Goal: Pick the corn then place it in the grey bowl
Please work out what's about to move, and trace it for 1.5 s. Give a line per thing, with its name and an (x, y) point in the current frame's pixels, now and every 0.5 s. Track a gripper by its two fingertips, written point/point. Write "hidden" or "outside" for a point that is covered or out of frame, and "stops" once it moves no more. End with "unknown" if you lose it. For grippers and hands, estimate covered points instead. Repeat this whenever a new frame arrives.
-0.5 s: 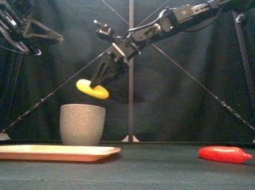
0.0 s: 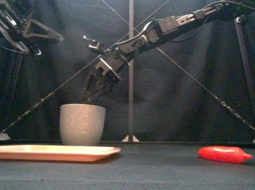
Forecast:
left gripper: (63, 38)/(62, 40) (62, 36)/(62, 39) (62, 34)/(62, 37) (63, 32)/(62, 35)
right gripper: (82, 100)/(89, 102) (107, 57)/(111, 63) (145, 31)/(144, 42) (185, 23)/(178, 38)

